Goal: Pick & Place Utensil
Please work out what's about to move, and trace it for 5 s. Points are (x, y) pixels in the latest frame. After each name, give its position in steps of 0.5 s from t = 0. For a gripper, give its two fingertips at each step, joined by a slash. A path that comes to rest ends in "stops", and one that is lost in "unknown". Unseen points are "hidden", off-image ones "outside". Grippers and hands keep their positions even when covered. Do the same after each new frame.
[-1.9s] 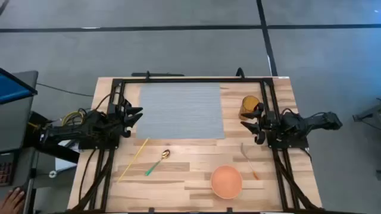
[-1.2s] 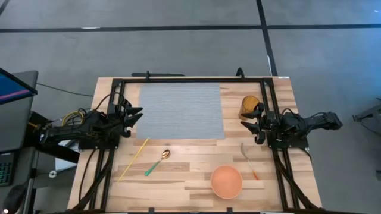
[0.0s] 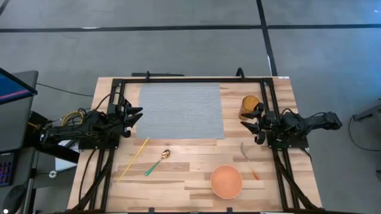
left gripper: (143, 108)/(143, 114) (143, 108)/(143, 114) (143, 108)/(143, 114) (143, 109)/(143, 115) (144, 109)/(144, 115) (156, 110)/(156, 116) (170, 110)/(170, 117) stops
right gripper: (240, 115)/(240, 122) (240, 115)/(240, 122) (240, 115)/(240, 122) (243, 112)/(243, 119) (246, 107)/(246, 114) (248, 102)/(248, 108) (244, 113)/(244, 123) (235, 131)/(234, 140) (225, 149)/(224, 158) (219, 160)/(218, 167) (220, 161)/(219, 165)

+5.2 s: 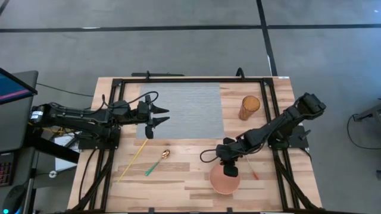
orange bowl: (224, 178) (196, 158) (181, 121) (179, 114) stops
left gripper: (170, 111)/(170, 118) (170, 111)/(170, 118) (169, 109)/(169, 116) (169, 110)/(170, 117) (169, 112)/(169, 118) (169, 114)/(169, 120) (166, 121)/(167, 127) (160, 137)/(163, 143) (153, 154)/(159, 158) (150, 164)/(156, 167) (153, 165)/(155, 167)
right gripper: (220, 162)/(220, 165) (195, 142)/(195, 145) (188, 109)/(186, 112) (187, 104)/(185, 107) (191, 104)/(189, 109) (196, 106)/(195, 113) (202, 109)/(200, 117) (207, 114)/(206, 121) (212, 119)/(212, 125) (215, 122)/(215, 128) (215, 122)/(215, 127)

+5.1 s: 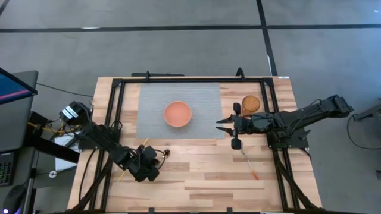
green-handled gold spoon: (158, 162) (168, 152) (167, 114) (167, 108) (171, 111) (172, 114) stops
left gripper: (153, 165)/(155, 167) (164, 152)/(165, 155) (162, 114)/(163, 117) (162, 108)/(163, 110) (166, 110)/(166, 112) (169, 110)/(167, 116) (169, 113)/(167, 124) (168, 116)/(166, 134) (164, 115)/(164, 132) stops
right gripper: (215, 122)/(215, 127) (215, 122)/(215, 127) (215, 122)/(215, 127) (215, 122)/(215, 127) (215, 122)/(215, 127) (215, 122)/(215, 127) (214, 129)/(213, 136) (213, 139)/(211, 147) (248, 151)/(242, 156) (251, 157)/(244, 162) (252, 161)/(247, 165)

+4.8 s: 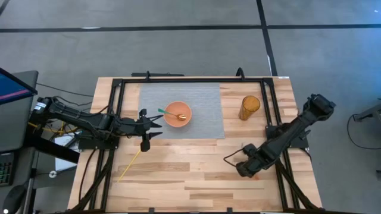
orange-handled fork: (249, 161) (249, 161) (236, 159) (209, 140) (191, 112) (190, 104) (187, 105) (181, 108) stops
left gripper: (164, 115)/(163, 132) (164, 115)/(163, 132) (164, 114)/(163, 132) (164, 114)/(163, 132) (164, 114)/(164, 132) (163, 114)/(164, 132) (163, 113)/(164, 132) (163, 112)/(165, 131) (162, 111)/(166, 129) (164, 113)/(167, 127) (165, 116)/(167, 125)
right gripper: (252, 160)/(246, 165) (251, 162)/(248, 165) (240, 160)/(238, 162) (214, 140)/(212, 141) (195, 112)/(193, 110) (192, 104)/(190, 102) (190, 104)/(187, 102) (189, 111)/(183, 108) (198, 122)/(193, 119) (216, 115)/(213, 117) (234, 109)/(233, 115)

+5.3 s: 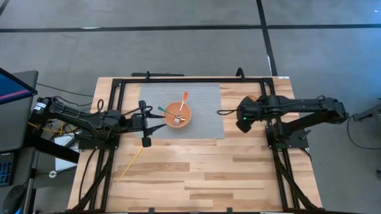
amber drinking glass: (249, 108) (250, 106) (251, 105) (251, 102) (248, 100) (226, 91) (213, 83) (209, 84) (207, 88) stops
right gripper: (245, 105)/(245, 114) (247, 106)/(246, 111) (248, 105)/(247, 108) (248, 101)/(247, 104) (244, 99)/(242, 102) (225, 89)/(223, 92) (211, 81)/(209, 84) (205, 80)/(203, 83) (204, 82)/(201, 86) (205, 82)/(199, 87) (204, 74)/(198, 80)

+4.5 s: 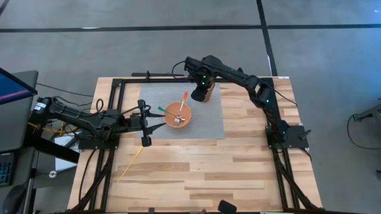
yellow straw: (133, 160) (133, 160) (133, 160) (133, 160) (133, 160) (134, 160) (134, 160) (152, 152) (161, 133) (165, 126) (165, 126)
left gripper: (166, 115)/(167, 123) (166, 115)/(167, 123) (146, 131)/(152, 137) (138, 142)/(145, 147) (137, 149)/(143, 153) (139, 152)/(143, 155) (141, 153)/(142, 155) (165, 137)/(166, 139) (165, 126)/(166, 127) (166, 122)/(166, 123) (167, 122)/(167, 124)
right gripper: (205, 82)/(199, 87) (204, 74)/(198, 80) (203, 100)/(200, 108) (207, 115)/(206, 122) (213, 122)/(212, 127) (213, 122)/(213, 128) (214, 122)/(213, 127) (211, 119)/(210, 124) (194, 119)/(193, 124) (178, 123)/(178, 130) (167, 125)/(166, 134)

